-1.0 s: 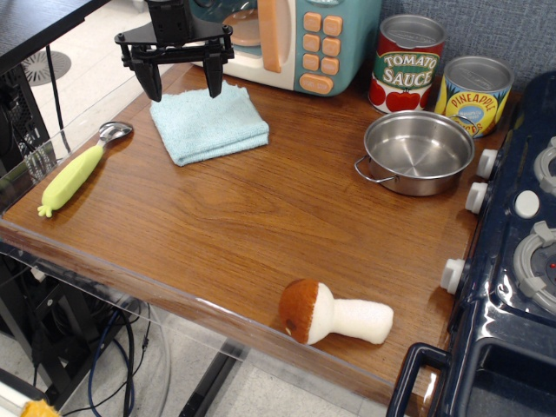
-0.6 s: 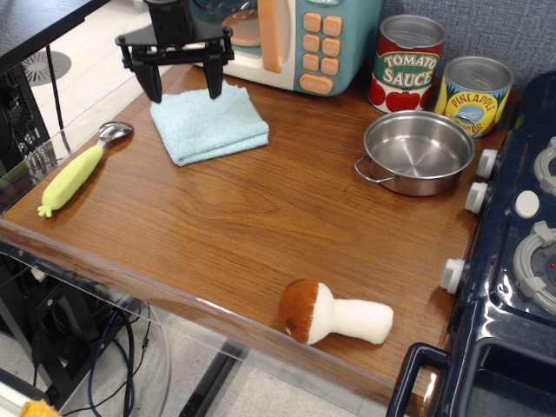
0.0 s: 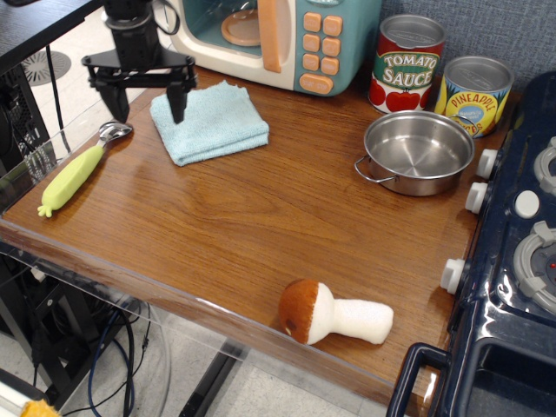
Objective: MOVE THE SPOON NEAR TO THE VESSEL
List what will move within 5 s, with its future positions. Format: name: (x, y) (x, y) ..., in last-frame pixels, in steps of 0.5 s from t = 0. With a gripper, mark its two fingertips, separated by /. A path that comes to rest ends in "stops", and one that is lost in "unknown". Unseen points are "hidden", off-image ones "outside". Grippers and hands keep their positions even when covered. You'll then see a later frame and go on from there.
spoon with yellow-green handle: (83, 168) (83, 168) (83, 168) (82, 167) (81, 167) (82, 161) (94, 137) (167, 111) (259, 136) (291, 139) (305, 147)
black robot gripper: (122, 123)/(178, 123) (77, 136)/(134, 141) (47, 157)/(104, 168) (47, 160)/(94, 171) (66, 169)/(96, 176) (69, 165)/(96, 171) (80, 141)/(110, 144) (155, 113)/(185, 115) (246, 137)/(275, 142) (278, 144)/(305, 147) (290, 152)/(317, 156)

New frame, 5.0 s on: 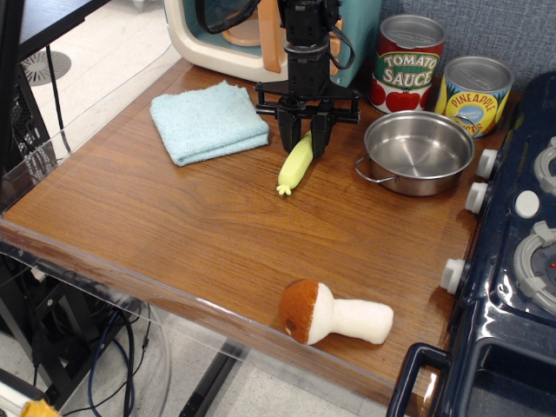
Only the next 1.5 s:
black robot gripper: (290, 152)/(317, 156) (289, 150)/(336, 156) (278, 137)/(334, 142) (265, 104)/(324, 105)

